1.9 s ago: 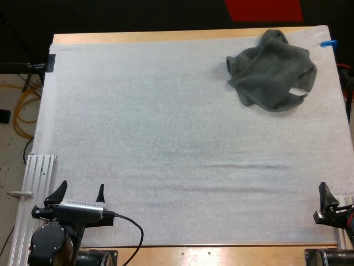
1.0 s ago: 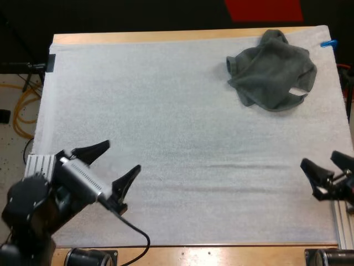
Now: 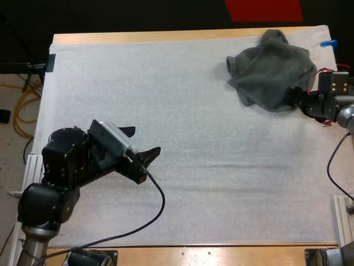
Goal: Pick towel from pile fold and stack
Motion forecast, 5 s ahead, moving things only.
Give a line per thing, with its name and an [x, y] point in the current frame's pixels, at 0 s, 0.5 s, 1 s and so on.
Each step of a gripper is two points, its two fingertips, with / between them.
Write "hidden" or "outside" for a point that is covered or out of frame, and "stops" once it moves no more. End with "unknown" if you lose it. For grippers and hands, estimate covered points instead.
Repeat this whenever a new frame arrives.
dark grey towel: [275, 74] [288, 84] [300, 93] [313, 103] [262, 141] [229, 159] [223, 163] stops
robot's left gripper: [137, 132]/[159, 147] [138, 132]/[160, 146] [147, 138]/[166, 153] [136, 156]/[155, 175] [134, 159]/[154, 178] [134, 159]/[154, 178] [132, 160]/[153, 179] stops
robot's right gripper: [292, 100]/[316, 106] [297, 97]/[298, 98] [312, 62]/[312, 62] [333, 57]/[334, 57] [242, 115]/[242, 115] [176, 156]/[183, 146] [197, 166]/[218, 145] [214, 180]/[236, 160] [232, 199]/[249, 186] [231, 198]/[244, 188] [235, 191]/[239, 188]

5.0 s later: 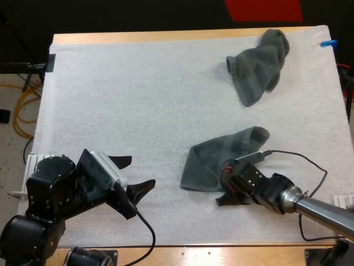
dark grey towel: [223, 162] [215, 155] [196, 141] [190, 106] [204, 151] [218, 165] [218, 165] [218, 164] [219, 165] [220, 173] [218, 191]
robot's left gripper: [132, 162]/[153, 181] [132, 162]/[153, 181] [132, 162]/[153, 181] [132, 162]/[153, 181] [133, 165]/[154, 183] [159, 177]/[176, 198] [173, 176]/[193, 189] [185, 181]/[201, 185] [196, 180]/[196, 180] [181, 180]/[181, 181] [174, 198]/[174, 198]
robot's right gripper: [235, 191]/[239, 188] [217, 144]/[217, 144] [202, 100]/[202, 99] [204, 92]/[205, 91] [251, 182]/[252, 181] [269, 203]/[270, 203] [267, 201]/[268, 201] [267, 201]/[268, 201] [263, 188]/[263, 187] [259, 150]/[260, 149] [270, 181]/[271, 180]

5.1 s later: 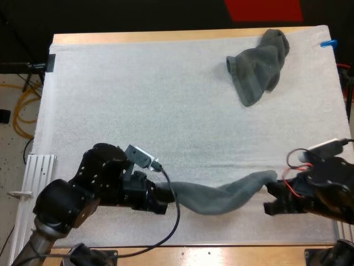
dark grey towel: [218, 194] [201, 166] [197, 158] [197, 153] [199, 149] [199, 149] [199, 149] [199, 149] [199, 149] [198, 148] [196, 146]
robot's left gripper: [174, 196]/[174, 196] [176, 143]/[176, 143] [173, 130]/[173, 130] [167, 123]/[179, 122] [132, 106]/[150, 112] [118, 142]/[137, 149] [118, 155]/[137, 161] [109, 159]/[129, 163] stops
robot's right gripper: [268, 182]/[269, 181] [241, 134]/[242, 134] [241, 120]/[241, 120] [235, 117]/[255, 112] [240, 108]/[258, 99] [219, 130]/[220, 129] [202, 115]/[202, 115] [193, 119]/[193, 119] [189, 129]/[189, 129] [182, 129]/[182, 128] [171, 118]/[171, 118]

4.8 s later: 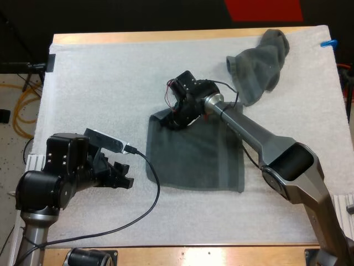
robot's left gripper: [109, 159]/[129, 163] [109, 159]/[129, 163] [109, 159]/[129, 163] [109, 159]/[129, 163] [107, 161]/[127, 165] [110, 161]/[130, 167] [113, 162]/[133, 168] [113, 162]/[133, 168] [116, 156]/[136, 163] [142, 164]/[159, 169] [150, 174]/[170, 173]
robot's right gripper: [176, 122]/[176, 122] [165, 109]/[165, 109] [160, 84]/[161, 83] [172, 96]/[193, 76] [229, 147]/[254, 130] [244, 189]/[269, 186] [238, 178]/[255, 184] [230, 178]/[243, 185] [240, 179]/[241, 179] [255, 179]/[256, 179] [255, 180]/[256, 180]

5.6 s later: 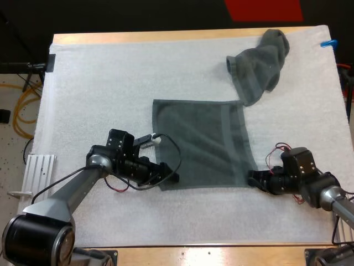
dark grey towel: [202, 145] [203, 145] [205, 154] [205, 155] [205, 148] [205, 145] stops
robot's left gripper: [167, 180]/[182, 174] [175, 183]/[189, 180] [179, 185]/[179, 185] [173, 189]/[173, 189] [180, 158]/[180, 158] [177, 145]/[177, 145] [175, 136]/[183, 134] [155, 109]/[173, 116] [137, 141]/[156, 148] [142, 148]/[160, 154] [143, 148]/[160, 154]
robot's right gripper: [255, 181]/[256, 181] [255, 181]/[256, 181] [253, 187]/[254, 186] [250, 187]/[251, 187] [247, 153]/[248, 154] [245, 145]/[246, 146] [238, 127]/[252, 129] [244, 103]/[265, 97] [268, 137]/[294, 132] [262, 139]/[282, 140] [245, 142]/[261, 144]

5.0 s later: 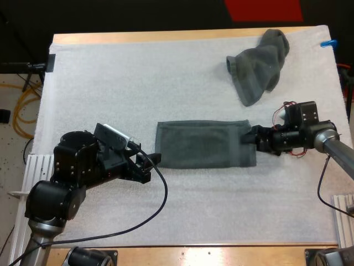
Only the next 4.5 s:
dark grey towel: [205, 144] [205, 145] [237, 144] [246, 144] [235, 146] [228, 147] [228, 147] [228, 147] [228, 147] [231, 147]
robot's left gripper: [143, 148]/[160, 154] [144, 148]/[161, 155] [144, 148]/[161, 155] [144, 149]/[162, 156] [144, 149]/[162, 155] [144, 149]/[162, 155] [149, 141]/[170, 145] [192, 139]/[213, 136] [207, 148]/[225, 138] [220, 150]/[240, 141]
robot's right gripper: [245, 142]/[261, 144] [236, 143]/[247, 145] [280, 144]/[281, 144] [258, 142]/[259, 142] [225, 149]/[226, 149] [205, 141]/[226, 138] [232, 137]/[257, 121] [267, 158]/[298, 141] [269, 160]/[301, 143] [269, 160]/[301, 143]

